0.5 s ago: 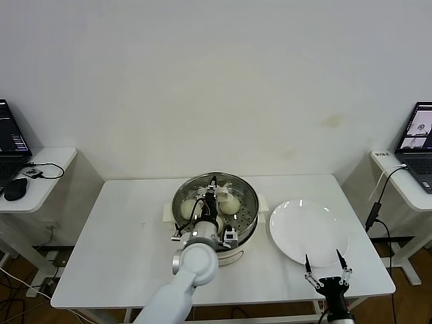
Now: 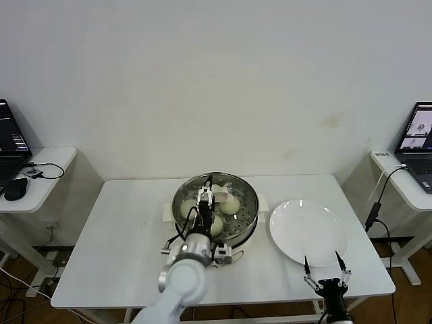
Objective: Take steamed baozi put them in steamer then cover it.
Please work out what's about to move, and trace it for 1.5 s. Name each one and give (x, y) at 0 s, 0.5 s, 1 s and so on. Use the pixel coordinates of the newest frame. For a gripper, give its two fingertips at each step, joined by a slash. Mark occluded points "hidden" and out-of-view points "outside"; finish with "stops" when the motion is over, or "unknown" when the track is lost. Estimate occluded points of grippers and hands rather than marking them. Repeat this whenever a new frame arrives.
robot's left gripper: (210, 176)/(214, 195) (196, 189)/(208, 209) (128, 216)/(159, 224) (98, 250)/(130, 250)
robot's right gripper: (335, 252)/(306, 256) (336, 253)/(306, 258) (328, 259)/(300, 266) (317, 267)/(289, 275)

